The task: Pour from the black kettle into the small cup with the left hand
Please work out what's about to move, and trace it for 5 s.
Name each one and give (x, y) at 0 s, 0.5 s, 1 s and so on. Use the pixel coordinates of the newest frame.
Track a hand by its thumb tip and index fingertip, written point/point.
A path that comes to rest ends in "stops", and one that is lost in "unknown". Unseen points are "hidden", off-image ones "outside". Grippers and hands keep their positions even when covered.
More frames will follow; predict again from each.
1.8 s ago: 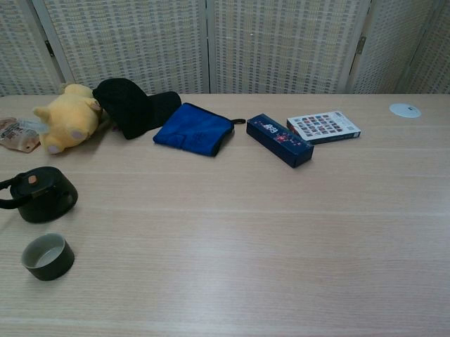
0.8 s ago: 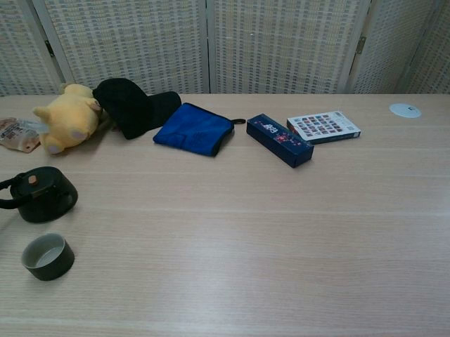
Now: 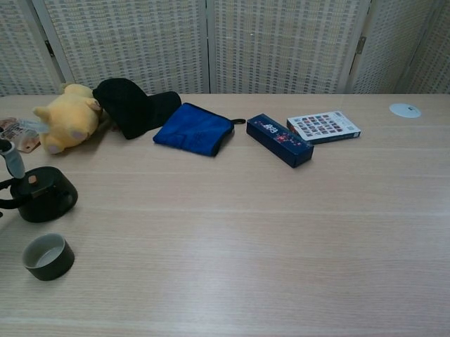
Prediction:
black kettle: (40, 194) (40, 194) (40, 194) (40, 195) (39, 197) (38, 198) (37, 199) (36, 200) (30, 203) (21, 194) (14, 172)
left five-fingered robot hand: (1, 214)/(20, 176) (7, 220)/(16, 189) (12, 226)/(14, 198) (16, 230)/(16, 203) (18, 237)/(15, 209) (16, 245)/(10, 218) (15, 250)/(4, 224) (20, 239)/(2, 217) (36, 195)/(6, 197) (36, 155)/(3, 163) (25, 126)/(0, 138)

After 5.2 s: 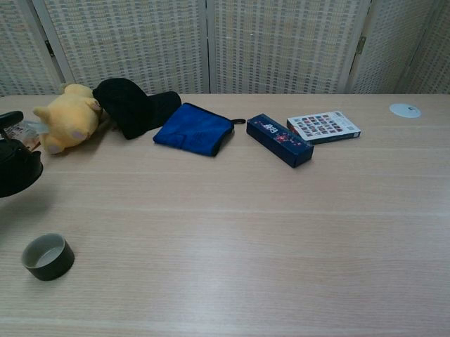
black kettle: (11, 165) (7, 157) (2, 160) (0, 173) (1, 190) (3, 199) (6, 201) (5, 198) (4, 197) stops
left five-fingered robot hand: (22, 115)/(0, 130) (12, 111)/(0, 126) (7, 110)/(0, 126) outside outside outside outside outside outside outside outside

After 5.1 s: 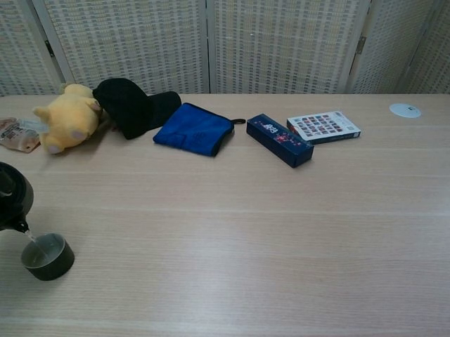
black kettle: (3, 194) (7, 199) (16, 190) (29, 187) (33, 184) (31, 183) (32, 188) (33, 195) stops
left five-fingered robot hand: outside outside (8, 152)/(0, 154) (32, 144)/(4, 154) (44, 139)/(10, 150) (47, 137)/(13, 148) (53, 151)/(18, 157) (54, 165)/(20, 171) (48, 159)/(19, 175) (25, 137)/(14, 140) outside

